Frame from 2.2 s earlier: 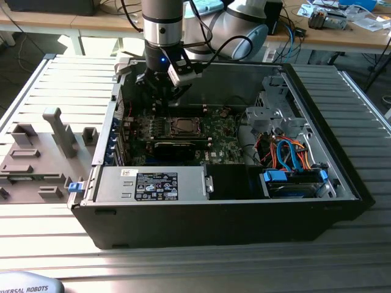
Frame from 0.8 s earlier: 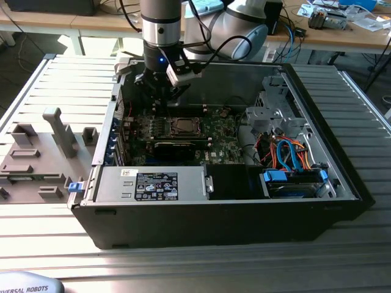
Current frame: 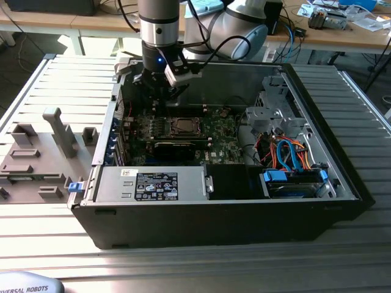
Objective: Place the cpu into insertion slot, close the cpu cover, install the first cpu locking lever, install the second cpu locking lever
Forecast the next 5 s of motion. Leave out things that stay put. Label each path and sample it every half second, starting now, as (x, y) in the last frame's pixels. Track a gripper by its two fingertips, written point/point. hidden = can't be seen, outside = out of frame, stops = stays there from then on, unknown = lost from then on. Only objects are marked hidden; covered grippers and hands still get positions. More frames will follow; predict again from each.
gripper: (163, 112)/(163, 112) (162, 112)/(162, 112) (161, 111)/(161, 111) (160, 108)/(160, 108) (159, 106)/(159, 106) (160, 105)/(159, 105) (161, 105)/(161, 105) (162, 105)/(162, 105) (163, 105)/(163, 105) (165, 105)/(165, 105) (166, 105)/(166, 105)

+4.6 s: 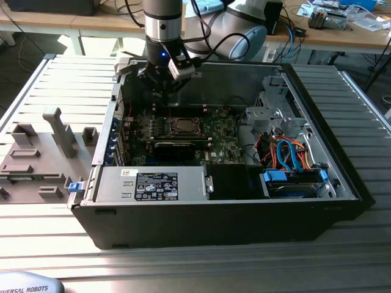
metal CPU locking lever: (169, 109) (170, 109) (171, 109) (171, 109) (179, 111) (183, 112) stops

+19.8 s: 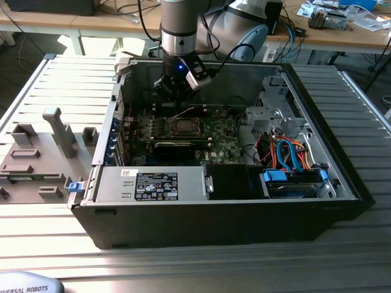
gripper: (178, 112)/(178, 112) (178, 113)/(178, 113) (180, 114)/(179, 114) (181, 115)/(181, 115) (183, 115)/(182, 115) (184, 116)/(184, 116) (185, 117)/(185, 117) stops

